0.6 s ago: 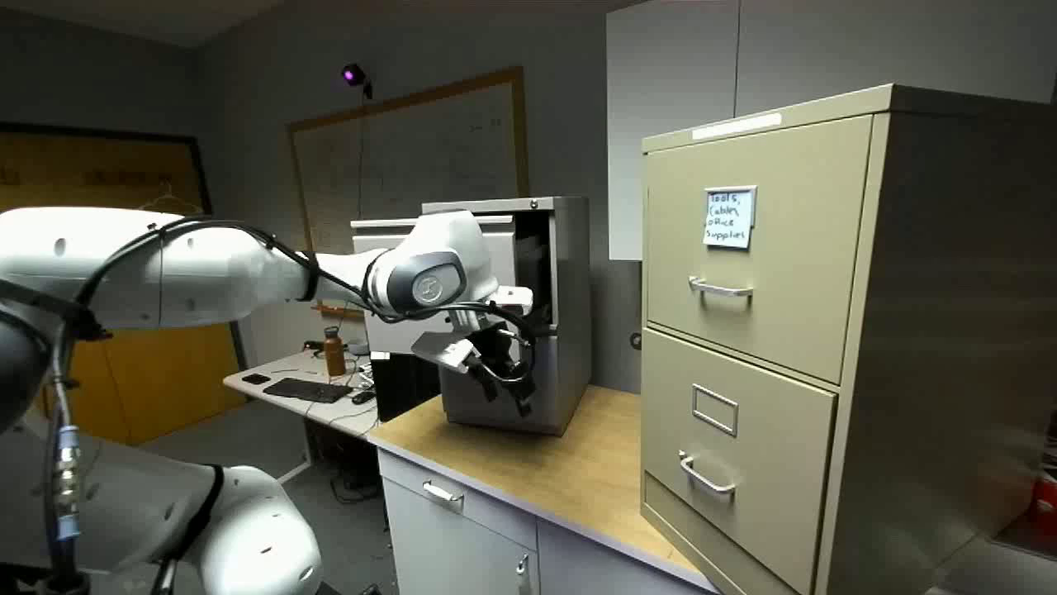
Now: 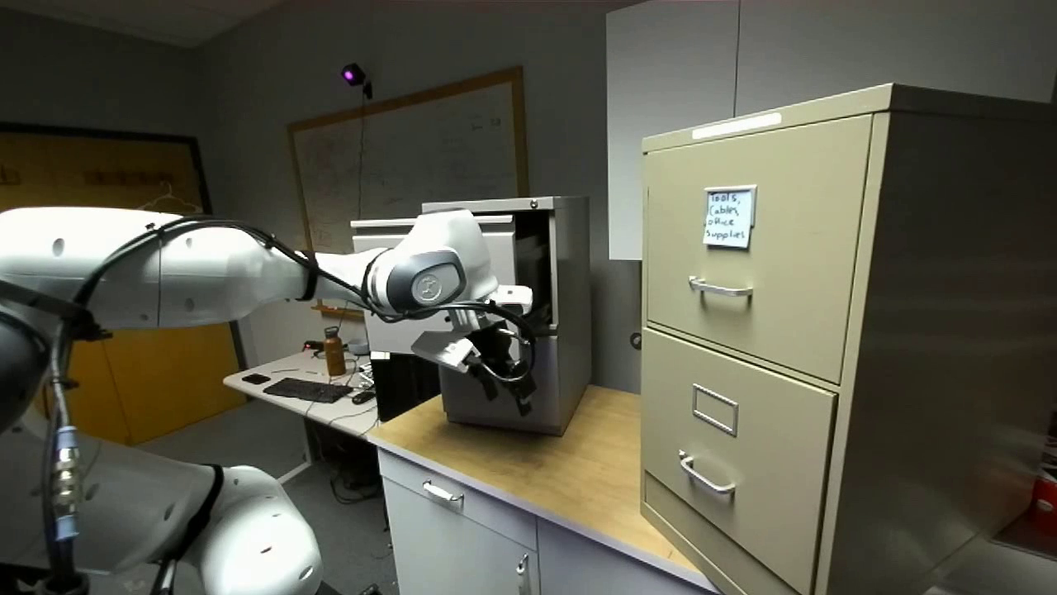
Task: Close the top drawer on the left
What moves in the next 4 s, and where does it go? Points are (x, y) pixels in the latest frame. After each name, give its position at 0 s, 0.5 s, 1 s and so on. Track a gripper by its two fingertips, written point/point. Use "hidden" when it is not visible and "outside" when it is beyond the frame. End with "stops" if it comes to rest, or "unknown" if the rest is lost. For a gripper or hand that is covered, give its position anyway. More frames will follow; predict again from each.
gray filing cabinet drawer: (449, 286) (449, 286) (449, 286) (449, 286) (449, 286) (449, 286) (455, 284) (465, 281) (476, 276)
black robot gripper: (491, 398)/(525, 415) (492, 396)/(527, 411) (493, 393)/(528, 408) (486, 366)/(518, 381) (472, 324)/(500, 337) (458, 282)/(482, 294) (459, 275)/(478, 284) (469, 269)/(484, 277) (482, 264)/(496, 273)

